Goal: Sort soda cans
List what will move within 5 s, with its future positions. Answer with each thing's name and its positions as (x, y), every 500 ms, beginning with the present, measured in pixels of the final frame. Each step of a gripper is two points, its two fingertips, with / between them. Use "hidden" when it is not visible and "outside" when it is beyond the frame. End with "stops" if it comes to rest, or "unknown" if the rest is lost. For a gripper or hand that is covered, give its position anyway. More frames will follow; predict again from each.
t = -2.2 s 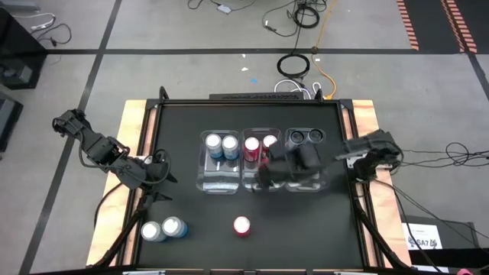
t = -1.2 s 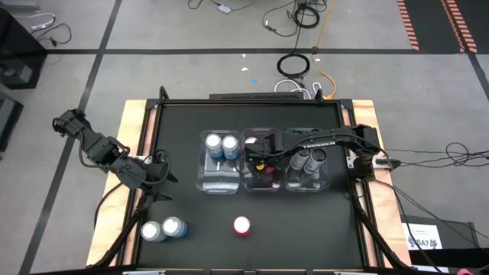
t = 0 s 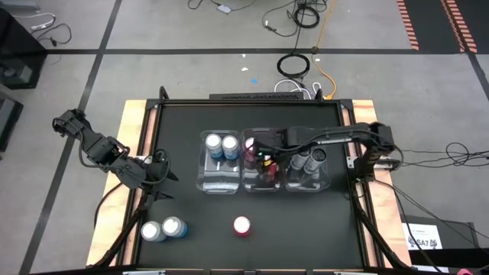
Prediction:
red can with white top: (241, 226) (241, 226) hidden hidden hidden hidden (234, 215) hidden hidden hidden (253, 170)
robot's right gripper: (263, 165)/(278, 156) (251, 176)/(264, 166) (233, 206)/(247, 191) (234, 225)/(248, 209) (233, 232)/(247, 217) (235, 233)/(248, 217) (237, 229)/(247, 217) (242, 183)/(254, 171) (249, 171)/(258, 158) (248, 175)/(254, 162) (247, 175)/(253, 163)

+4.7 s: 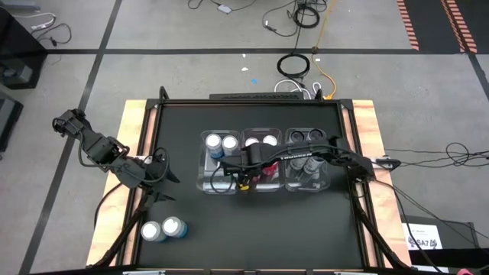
robot's left gripper: (180, 184)/(175, 201) (180, 183)/(175, 200) (180, 182)/(176, 200) (180, 182)/(176, 200) (182, 184)/(178, 201) (183, 182)/(179, 199) (185, 178)/(184, 193) (188, 180)/(188, 196) (190, 181)/(190, 197) stops
robot's right gripper: (247, 177)/(253, 164) (249, 171)/(257, 160) (247, 170)/(256, 156) (248, 164)/(259, 149) (246, 167)/(263, 156) (253, 207)/(271, 195) (273, 196)/(273, 195) (287, 194)/(287, 194) (310, 173)/(310, 173) (310, 167)/(310, 167) (309, 157)/(309, 157)

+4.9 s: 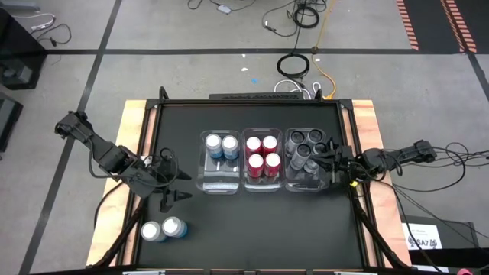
robot's left gripper: (192, 180)/(193, 196) (190, 179)/(194, 194) (176, 172)/(184, 184) (181, 192)/(191, 205) (181, 216)/(187, 231) (181, 216)/(186, 233) (179, 217)/(182, 234) (174, 221)/(177, 238) (173, 222)/(176, 239) (176, 220)/(181, 240) (173, 222)/(177, 242)

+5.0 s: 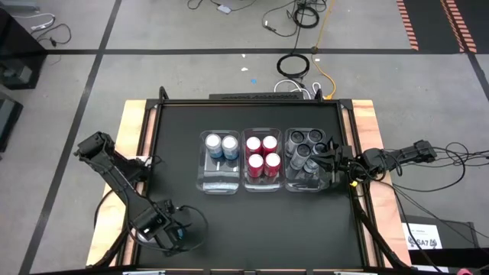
blue and white can: (172, 231) (170, 234) (170, 234) (170, 234) (180, 233) (201, 218) (216, 183) (225, 166) (228, 164) stops
robot's left gripper: (173, 222)/(177, 242) (166, 221)/(169, 242) (166, 221)/(170, 242) (165, 224)/(168, 241) (172, 223)/(175, 241) (196, 208)/(195, 226) (211, 164)/(210, 181) (221, 156)/(219, 172) (226, 156)/(224, 171) (230, 153)/(229, 169) (232, 152)/(231, 170)

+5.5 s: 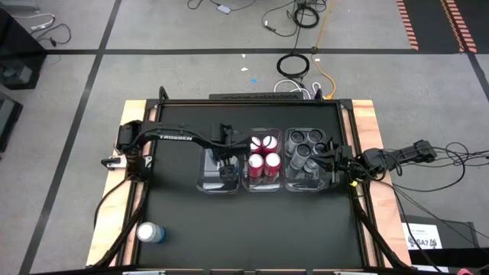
blue and white can: (151, 232) (151, 232) (151, 232) (151, 232) (151, 232) (151, 232) (151, 232) (151, 232) (151, 232) (151, 232) (172, 226)
robot's left gripper: (225, 150)/(228, 168) (207, 162)/(215, 181) (171, 182)/(181, 196) (163, 193)/(171, 208) (159, 196)/(167, 212) (155, 205)/(162, 222) (152, 215)/(158, 233) (142, 224)/(148, 242) (142, 223)/(149, 242) (142, 227)/(148, 241) (163, 221)/(168, 235)

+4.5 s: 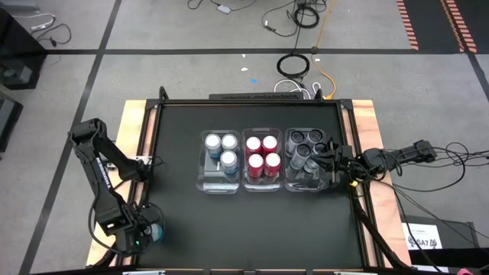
blue and white can: (151, 232) (172, 226) (201, 212) (204, 196) (208, 180) (212, 163) stops
robot's left gripper: (142, 227)/(148, 241) (163, 221)/(168, 235) (192, 205)/(194, 220) (199, 168)/(202, 183) (203, 161)/(205, 176) (205, 157)/(207, 171) (211, 153)/(212, 168) stops

